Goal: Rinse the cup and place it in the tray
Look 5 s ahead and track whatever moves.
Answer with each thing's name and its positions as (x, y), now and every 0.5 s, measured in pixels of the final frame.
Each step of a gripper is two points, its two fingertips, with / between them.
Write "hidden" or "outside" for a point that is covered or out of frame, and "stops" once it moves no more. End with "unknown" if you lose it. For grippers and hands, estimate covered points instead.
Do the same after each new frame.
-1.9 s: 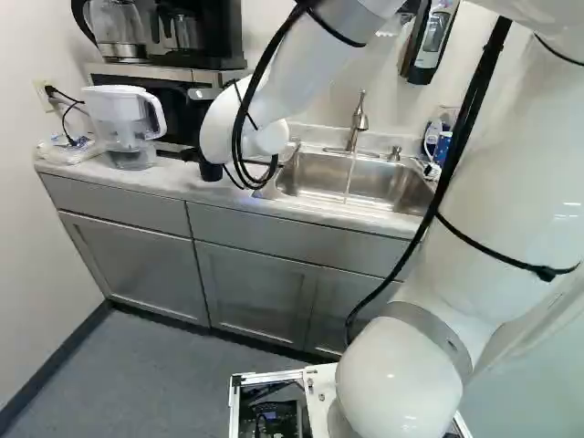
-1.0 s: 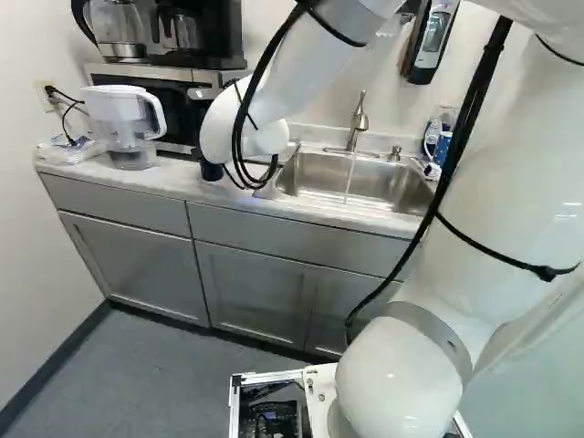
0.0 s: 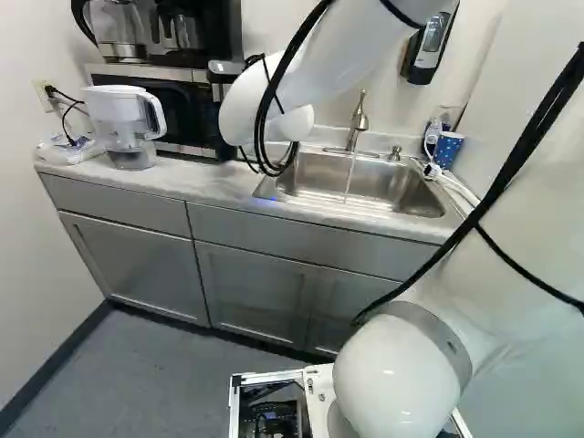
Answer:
black cup: (224, 134) (238, 131) (251, 127) (266, 124) (281, 124) (296, 124) (305, 128) (311, 138) (323, 151) (334, 161) (344, 168)
robot gripper: (214, 129)/(236, 131) (227, 126)/(250, 128) (240, 123)/(263, 125) (255, 120)/(277, 121) (270, 120)/(293, 121) (285, 120)/(308, 122) (294, 123)/(317, 126) (300, 134)/(323, 136) (313, 147)/(335, 150) (324, 156)/(346, 158) (334, 163)/(356, 166)

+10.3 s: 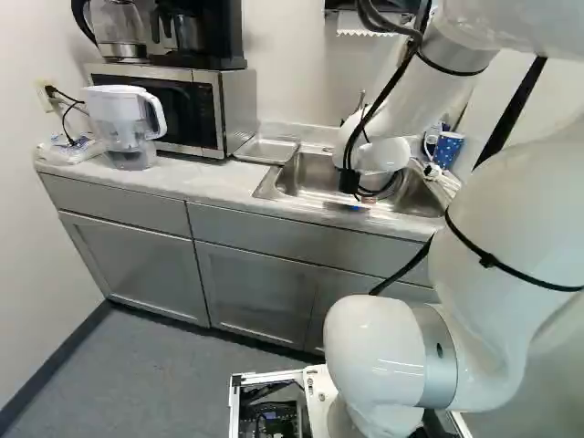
black cup: (352, 170) (352, 170) (352, 170) (340, 167) (331, 161) (327, 151) (324, 142) (321, 132) (320, 127) (318, 121) (318, 117)
robot gripper: (342, 164)/(364, 167) (342, 164)/(364, 167) (342, 164)/(364, 167) (330, 162)/(352, 164) (321, 155)/(343, 158) (317, 146)/(339, 149) (314, 136)/(336, 139) (310, 127)/(333, 130) (309, 121)/(332, 124) (308, 116)/(330, 119) (308, 111)/(330, 114)

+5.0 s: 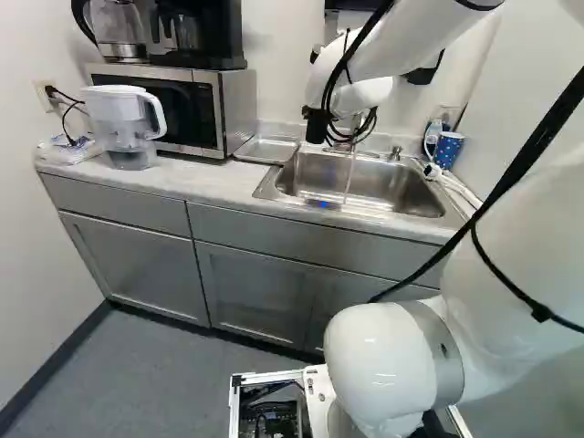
robot gripper: (308, 111)/(330, 114) (309, 109)/(331, 118) (313, 106)/(331, 121) (317, 104)/(330, 123) (320, 103)/(328, 125) (323, 104)/(326, 127) (325, 105)/(324, 128) stops

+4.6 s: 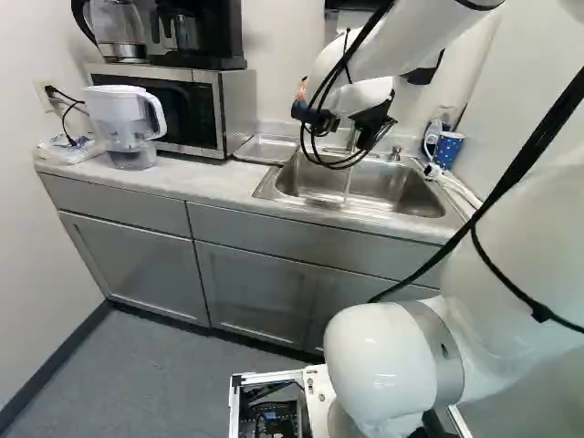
black cup: (319, 118) (320, 117) (320, 116) (320, 116) (320, 116) (320, 116) (319, 117) (319, 117) (318, 117) (316, 116) (304, 114)
robot gripper: (327, 108)/(319, 130) (326, 106)/(322, 129) (325, 105)/(324, 127) (323, 104)/(326, 126) (320, 104)/(328, 124) (317, 104)/(330, 123) (314, 106)/(330, 121) (311, 108)/(330, 118) (308, 111)/(330, 116) (305, 111)/(328, 114) (293, 109)/(316, 112)

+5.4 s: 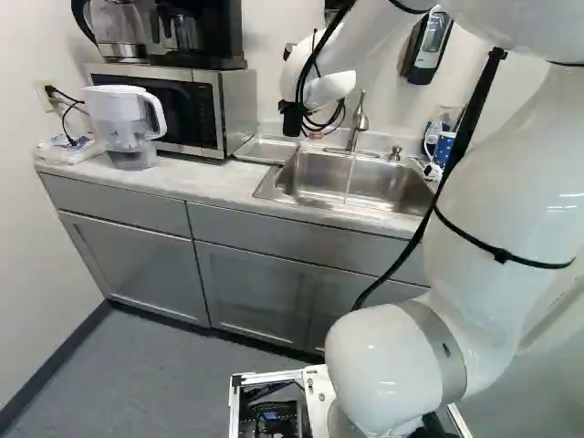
black cup: (294, 112) (281, 116) (280, 121) (279, 126) (278, 131) (277, 135) stops
robot gripper: (284, 108)/(305, 109) (271, 111)/(292, 113) (270, 117)/(290, 119) (269, 123)/(289, 125) (267, 127)/(289, 129) (263, 126)/(294, 129) (261, 122)/(298, 125) (261, 114)/(300, 117) (261, 104)/(301, 107) (263, 95)/(303, 97) (267, 89)/(308, 93)

